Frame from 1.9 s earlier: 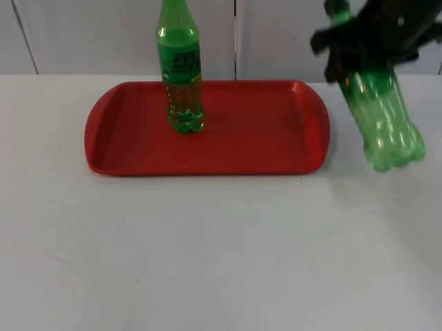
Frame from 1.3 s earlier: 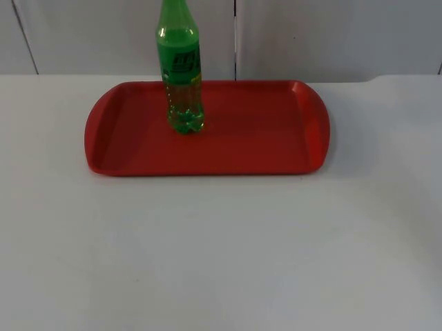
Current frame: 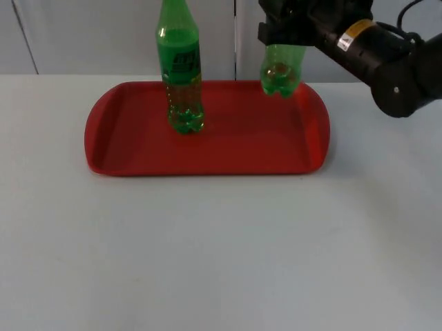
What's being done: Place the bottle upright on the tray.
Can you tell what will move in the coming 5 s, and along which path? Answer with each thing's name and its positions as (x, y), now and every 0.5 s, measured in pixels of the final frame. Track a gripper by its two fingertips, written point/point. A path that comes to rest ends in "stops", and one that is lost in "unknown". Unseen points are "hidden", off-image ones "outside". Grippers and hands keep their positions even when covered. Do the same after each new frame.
green plastic soda bottle: (287, 27) (284, 52) (282, 62) (279, 63) stops
robot's right gripper: outside (267, 29)/(291, 25) (267, 41)/(290, 38) (259, 43)/(292, 37) (258, 43)/(292, 37) (248, 47)/(291, 38) (243, 66)/(285, 54) (262, 79)/(306, 68) (273, 113)/(322, 102) (287, 99)/(340, 87) (343, 89)/(403, 75)

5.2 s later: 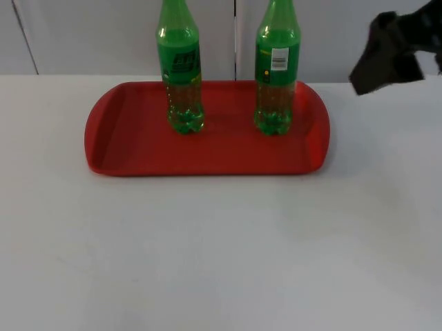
robot's right gripper: (370, 80)/(434, 66) outside outside outside outside outside outside outside outside outside outside

